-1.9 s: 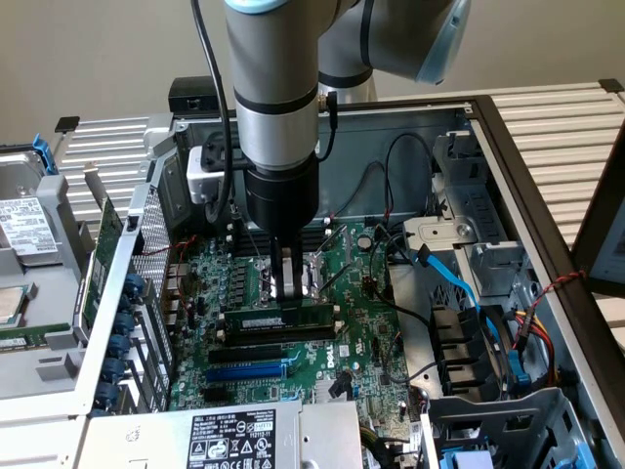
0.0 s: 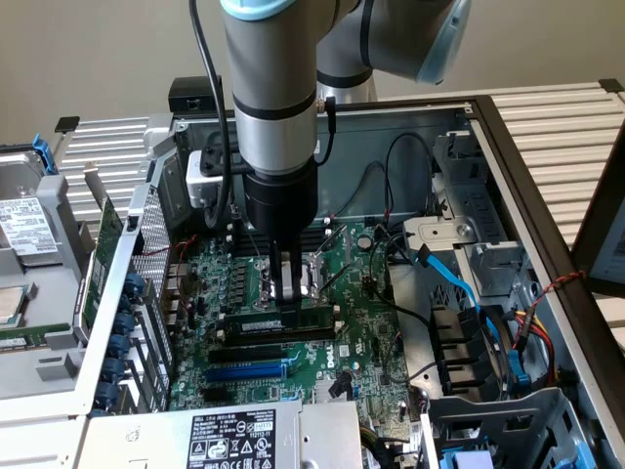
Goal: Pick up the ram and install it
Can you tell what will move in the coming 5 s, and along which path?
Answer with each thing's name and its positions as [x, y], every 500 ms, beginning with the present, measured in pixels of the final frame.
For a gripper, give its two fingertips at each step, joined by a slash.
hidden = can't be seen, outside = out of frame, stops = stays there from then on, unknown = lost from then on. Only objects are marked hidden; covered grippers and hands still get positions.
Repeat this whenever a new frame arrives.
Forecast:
black two-finger gripper: [290, 326]/[289, 321] [290, 327]/[289, 322] [290, 328]/[289, 323] [290, 328]/[289, 323] [288, 328]/[287, 323] [282, 324]/[281, 320] [282, 319]/[281, 314] [281, 315]/[280, 310] stops

